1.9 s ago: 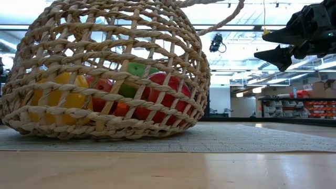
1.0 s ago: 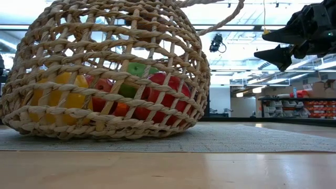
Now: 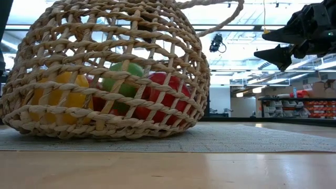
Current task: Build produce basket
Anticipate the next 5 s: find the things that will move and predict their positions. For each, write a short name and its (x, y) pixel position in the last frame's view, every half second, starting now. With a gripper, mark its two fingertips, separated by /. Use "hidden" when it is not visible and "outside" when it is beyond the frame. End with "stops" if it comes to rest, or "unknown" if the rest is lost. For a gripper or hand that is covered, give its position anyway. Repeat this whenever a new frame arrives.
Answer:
green apple: (123, 84) (114, 96) stops
reddish apple: (134, 87) (129, 93) stops
robot's left gripper: (152, 51)/(156, 40) (131, 44)/(140, 41) (104, 70)/(116, 71) (76, 81)/(87, 84) (61, 96)/(70, 102) (59, 103)/(68, 111) (58, 113)/(65, 122) (61, 114)/(65, 121) (89, 85)/(96, 89) (126, 33)/(133, 29) outside

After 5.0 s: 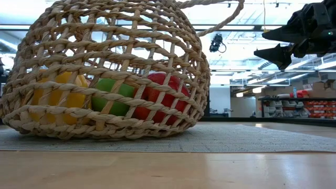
robot's left gripper: outside outside outside outside outside outside outside outside (164, 10)/(171, 3) (171, 20)/(170, 25) (162, 46)/(155, 52)

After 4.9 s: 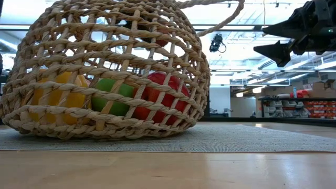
red peach: (157, 34) (153, 55) (151, 67) (152, 77) stops
robot's left gripper: (163, 42)/(157, 49) (157, 63)/(147, 68) (155, 76)/(145, 81) (156, 69)/(145, 75) (155, 32)/(157, 31) (126, 45)/(134, 46) (110, 72)/(117, 74) (99, 90)/(106, 91) (92, 96)/(102, 99) (88, 93)/(99, 95) (90, 89)/(100, 92)

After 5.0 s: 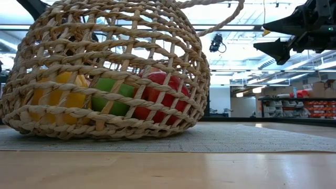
robot's left gripper: (90, 89)/(100, 92) (97, 86)/(105, 89) (91, 95)/(98, 100) (83, 102)/(91, 108) (84, 104)/(93, 109) (85, 105)/(92, 110) (90, 92)/(96, 97) (89, 100)/(97, 104) (87, 107)/(94, 112) (82, 109)/(87, 112) (80, 109)/(84, 111)

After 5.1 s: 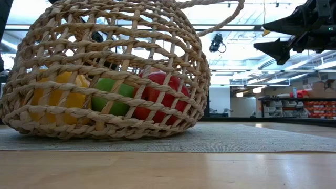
robot's left gripper: (80, 108)/(84, 112) (74, 109)/(78, 115) (65, 107)/(67, 111) (70, 102)/(69, 109) (69, 97)/(69, 105) (58, 101)/(58, 110) (76, 98)/(76, 105) (71, 99)/(76, 104) (67, 98)/(69, 101) (54, 107)/(52, 110) (59, 110)/(57, 113)

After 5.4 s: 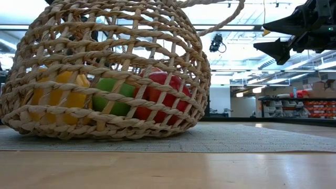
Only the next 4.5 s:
green pear: hidden hidden hidden (140, 21) hidden hidden hidden hidden hidden (144, 26)
robot's left gripper: (52, 108)/(50, 110) (76, 87)/(78, 89) (115, 52)/(120, 51) (143, 27)/(143, 19) (152, 8)/(143, 6) (153, 4)/(142, 8) (150, 15)/(147, 6) (154, 5)/outside (161, 3)/outside (143, 36)/(144, 30)

